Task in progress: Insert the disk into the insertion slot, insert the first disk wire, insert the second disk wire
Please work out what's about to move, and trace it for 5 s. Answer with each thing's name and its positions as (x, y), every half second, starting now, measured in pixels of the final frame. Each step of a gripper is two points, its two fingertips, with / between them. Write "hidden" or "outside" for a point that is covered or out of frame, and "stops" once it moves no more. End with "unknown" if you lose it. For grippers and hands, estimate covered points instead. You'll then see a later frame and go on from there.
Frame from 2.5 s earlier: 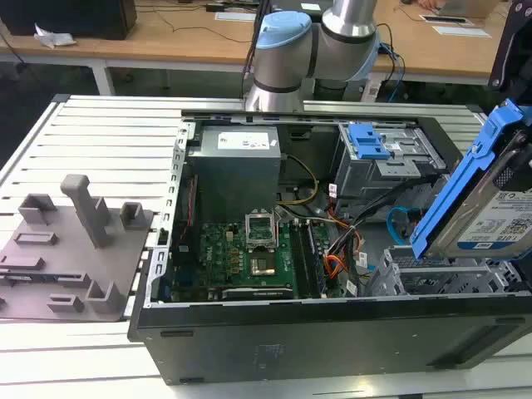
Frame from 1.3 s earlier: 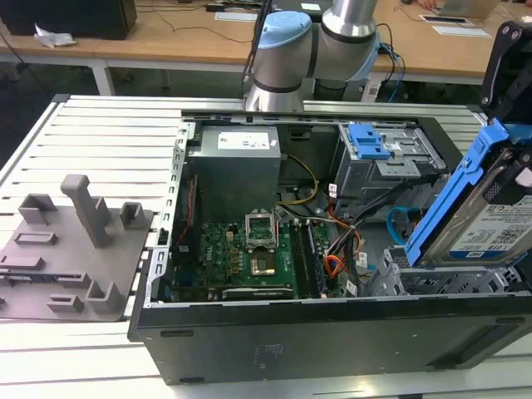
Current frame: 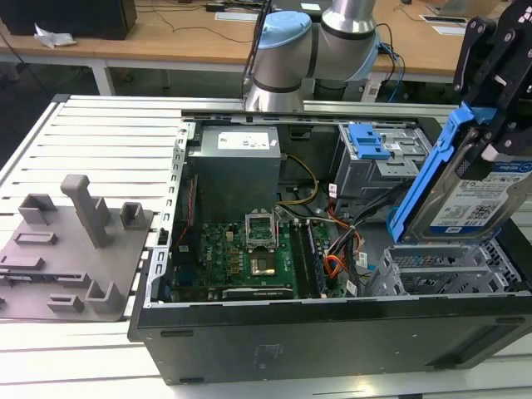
hard disk in blue caddy: (473, 180) (471, 183) (469, 186) (470, 189) (473, 192) (472, 197) (471, 202) (470, 207) (467, 211) (464, 217) (460, 222)
gripper: (457, 151)/(471, 171) (453, 155)/(466, 175) (451, 158)/(464, 177) (452, 162)/(465, 181) (455, 165)/(468, 184) (454, 171)/(467, 191) (454, 175)/(467, 195) (452, 179)/(465, 199) (450, 184)/(463, 203) (447, 189)/(459, 209) (444, 193)/(456, 213)

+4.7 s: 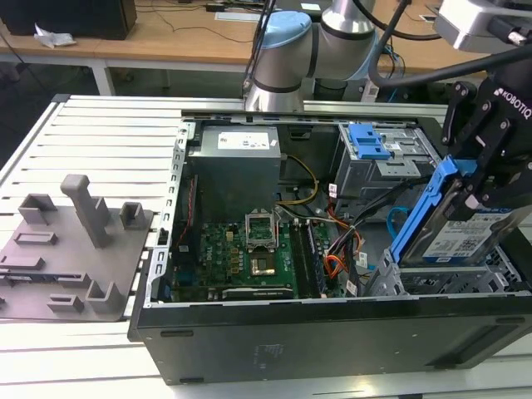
hard disk in blue caddy: (462, 219) (459, 224) (456, 228) (454, 231) (439, 255) (424, 278) stops
gripper: (445, 191)/(458, 211) (443, 195)/(455, 215) (440, 200)/(451, 219) (438, 202)/(449, 222) (438, 203)/(449, 222) (437, 200)/(451, 225) (439, 205)/(448, 220) (443, 212)/(444, 213) (443, 212)/(443, 213) (455, 211)/(456, 212) (454, 217)/(455, 217)

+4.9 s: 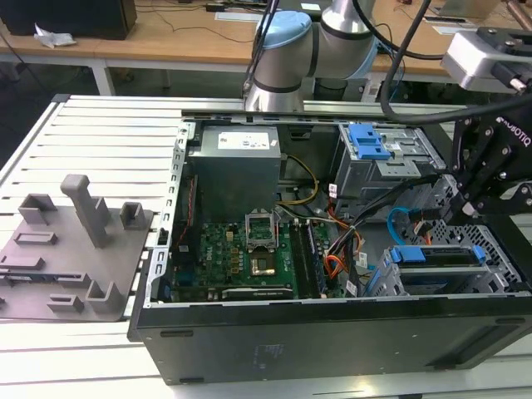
gripper: (455, 216)/(455, 216) (452, 220)/(452, 220) (449, 224)/(449, 225) (445, 229)/(445, 230) (445, 230)/(445, 230) (445, 230)/(445, 230) (445, 230)/(445, 230) (441, 223)/(449, 237) (441, 220)/(451, 238) (445, 210)/(455, 227) (442, 203)/(452, 220)

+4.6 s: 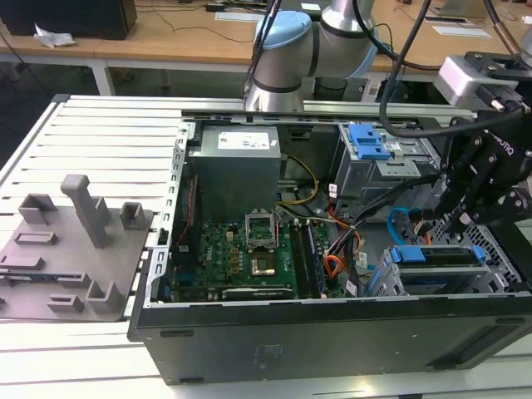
gripper: (444, 208)/(454, 225) (440, 200)/(450, 217) (434, 189)/(443, 205) (431, 183)/(440, 198) (428, 178)/(437, 193) (427, 181)/(435, 195) (428, 186)/(437, 200) (429, 188)/(437, 202) (430, 196)/(438, 209) (428, 201)/(436, 214) (430, 205)/(434, 211)

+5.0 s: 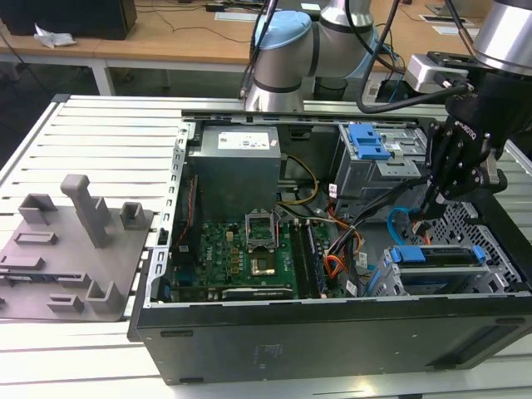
black power connector with colored wires: (426, 214) (426, 214) (429, 217) (434, 222) (440, 227) (445, 232) (450, 237) (452, 240) (454, 243) stops
gripper: (430, 205)/(434, 211) (431, 206)/(433, 209) (430, 205)/(432, 208) (430, 206)/(432, 209) (440, 223)/(442, 227) (448, 228)/(450, 233) (454, 229)/(457, 233) (457, 233)/(459, 238) (457, 237)/(459, 242) (457, 241)/(459, 245) (457, 243)/(459, 247)

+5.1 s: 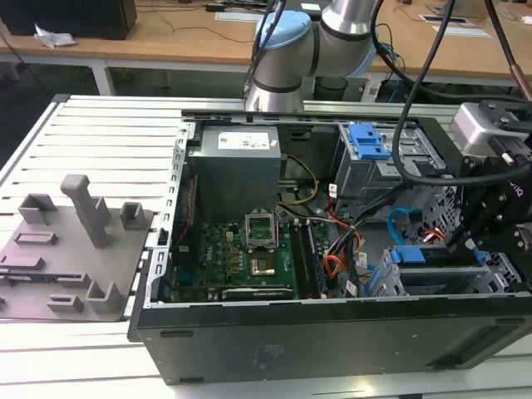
gripper: (457, 243)/(459, 247) (455, 240)/(460, 250) (470, 229)/(470, 229) (461, 227)/(461, 227) (459, 227)/(459, 227) (458, 227)/(459, 228) (458, 227)/(459, 228) (454, 220)/(462, 235) (448, 209)/(455, 222) (441, 198)/(448, 210) (440, 198)/(449, 211)

